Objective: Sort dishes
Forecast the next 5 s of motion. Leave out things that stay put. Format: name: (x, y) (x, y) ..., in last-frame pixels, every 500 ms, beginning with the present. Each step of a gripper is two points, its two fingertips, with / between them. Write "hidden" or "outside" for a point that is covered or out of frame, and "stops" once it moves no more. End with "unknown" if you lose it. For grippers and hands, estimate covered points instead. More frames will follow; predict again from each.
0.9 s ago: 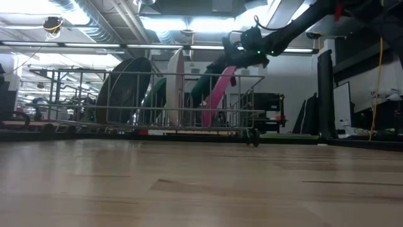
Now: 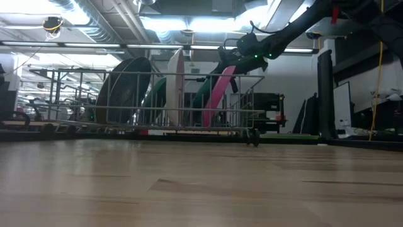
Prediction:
left gripper: outside outside outside outside outside outside (101, 0)/(109, 9) (103, 10)/(110, 25) (105, 19)/(112, 38) (106, 27)/(113, 44) (107, 35)/(113, 49)
right gripper: (203, 77)/(215, 85) (205, 76)/(217, 84) (217, 70)/(225, 76) (234, 57)/(234, 65) (236, 10)/(232, 25) (249, 0)/(244, 6) outside outside outside (311, 23)/(307, 35) (318, 40)/(319, 55)

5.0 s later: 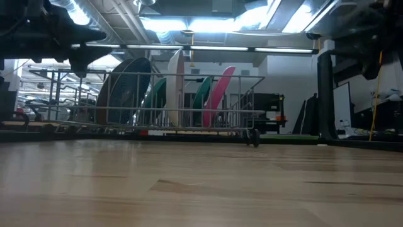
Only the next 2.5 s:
right gripper: (318, 40)/(319, 55) (331, 61)/(333, 77) (331, 72)/(335, 90) stops

